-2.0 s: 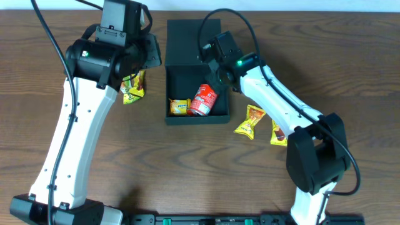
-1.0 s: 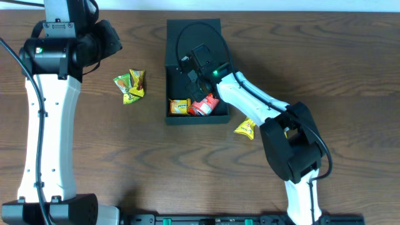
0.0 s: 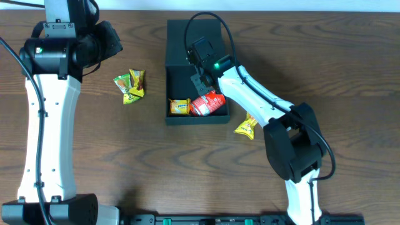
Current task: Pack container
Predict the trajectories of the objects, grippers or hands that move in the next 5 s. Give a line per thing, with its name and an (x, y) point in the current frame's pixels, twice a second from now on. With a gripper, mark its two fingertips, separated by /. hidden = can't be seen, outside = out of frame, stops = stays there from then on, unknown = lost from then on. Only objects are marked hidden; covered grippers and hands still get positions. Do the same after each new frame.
robot's left gripper: (111, 42)/(112, 42) (111, 42)/(112, 42) (111, 42)/(112, 42) (108, 42)/(109, 42) (107, 42)/(108, 42) (104, 46)/(105, 46) (101, 55)/(102, 55) (111, 96)/(119, 93) stops
robot's right gripper: (207, 81)/(207, 81) (215, 90)/(215, 90) (215, 92)/(215, 92) (206, 97)/(206, 97) (206, 92)/(206, 92) (223, 55)/(223, 55) (294, 74)/(294, 74) (280, 126)/(291, 127) (277, 131)/(287, 132) (280, 128)/(285, 129) (283, 119)/(283, 119)

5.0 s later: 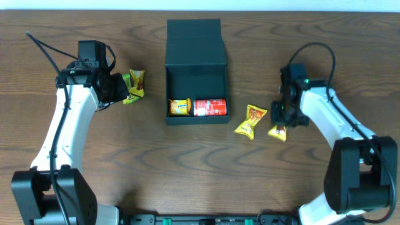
yellow and brown snack packet: (279, 124) (239, 56) (221, 74) (216, 84) stops
robot's right gripper: (283, 119)/(283, 119) (241, 56)/(241, 56) (220, 74)/(220, 74) (214, 82)/(214, 82) (217, 83)/(217, 83) (213, 87)/(221, 84) (217, 81)/(217, 81) (267, 76)/(268, 76) (254, 116)/(263, 116) (242, 123)/(251, 123) (246, 123)/(252, 123)

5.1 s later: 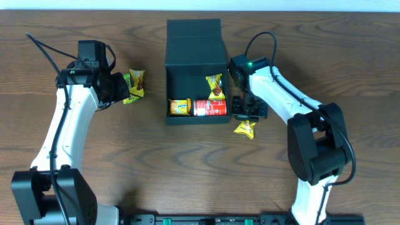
yellow and orange snack packet: (249, 121) (249, 104) (217, 72) (204, 81) (204, 86) stops
robot's left gripper: (112, 96)/(124, 92) (112, 96)/(124, 92) (112, 96)/(124, 92) (112, 96)/(124, 92) (112, 97)/(124, 92) (112, 97)/(124, 92) (112, 97)/(124, 92) (112, 97)/(124, 92) (114, 96)/(127, 91) (121, 99)/(132, 93) (125, 99)/(128, 96)
robot's right gripper: (247, 123)/(249, 123) (251, 113)/(251, 113) (220, 63)/(220, 63) (206, 88)/(206, 88) (207, 88)/(207, 88) (206, 87)/(206, 87) (207, 89)/(207, 89) (207, 83)/(207, 83) (243, 31)/(249, 31) (252, 35)/(258, 34) (252, 35)/(258, 34)

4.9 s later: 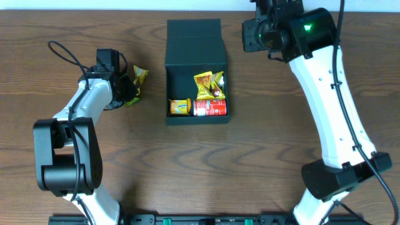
green snack packet: (127, 90) (127, 92) (137, 83) (182, 79) (188, 83) hidden hidden hidden (187, 88) stops
robot's left gripper: (124, 98)/(129, 94) (126, 105)/(127, 105) (144, 82)/(145, 82) (179, 87)/(180, 87) (187, 92)/(187, 92) (188, 89)/(188, 89) (182, 95)/(195, 92) (185, 93)/(191, 92) (158, 59)/(158, 59) (72, 72)/(72, 72) (74, 77)/(74, 77)
robot's right gripper: (252, 35)/(258, 34) (252, 35)/(258, 34) (262, 32)/(267, 32) (268, 35)/(273, 34) (269, 36)/(273, 36) (269, 37)/(273, 37) (269, 37)/(273, 37) (271, 37)/(271, 37) (264, 40)/(264, 40) (189, 78)/(189, 78) (177, 94)/(177, 94)

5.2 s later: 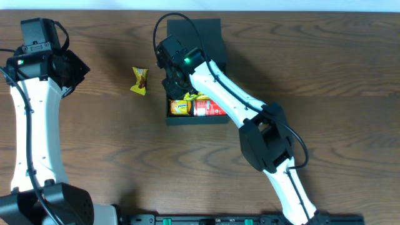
yellow and brown snack packet: (139, 81) (139, 81) (139, 81) (139, 81) (139, 81) hidden hidden (141, 83) hidden hidden (180, 88)
robot's left gripper: (74, 77)/(74, 77) (74, 77)/(75, 77) (75, 77)/(76, 76) (75, 77)/(76, 76) (125, 97)/(138, 93) (134, 86)/(149, 83) (135, 83)/(145, 82) (137, 83)/(143, 82) (138, 85)/(139, 85) (175, 66)/(176, 66) (181, 86)/(182, 85)
robot's right gripper: (177, 90)/(177, 90) (180, 90)/(180, 90) (187, 86)/(187, 86) (183, 79)/(183, 79) outside (285, 10)/(285, 10) (285, 12)/(285, 12) (286, 15)/(286, 15) (286, 15)/(286, 15) (286, 14)/(286, 14) (286, 18)/(286, 18)

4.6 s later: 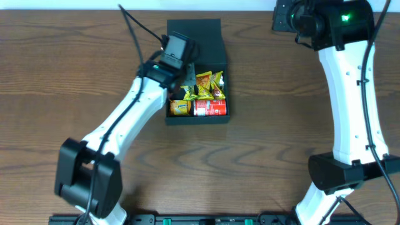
robot's left gripper: (181, 73)/(182, 73) (180, 89)/(181, 89) (180, 90)/(180, 90) (176, 89)/(176, 89) (174, 92)/(181, 91) (176, 92)/(182, 91) (180, 76)/(181, 76) (132, 47)/(132, 47) (142, 64)/(142, 64) (156, 67)/(156, 67) (160, 59)/(160, 58)
robot's right gripper: (286, 15)/(286, 15) (286, 18)/(286, 18) (286, 18)/(286, 18) (286, 19)/(286, 19) (286, 19)/(286, 19) (286, 19)/(286, 19) (286, 18)/(286, 18) (294, 24)/(294, 24) (258, 54)/(258, 54) (235, 56)/(235, 56) (224, 60)/(224, 60)

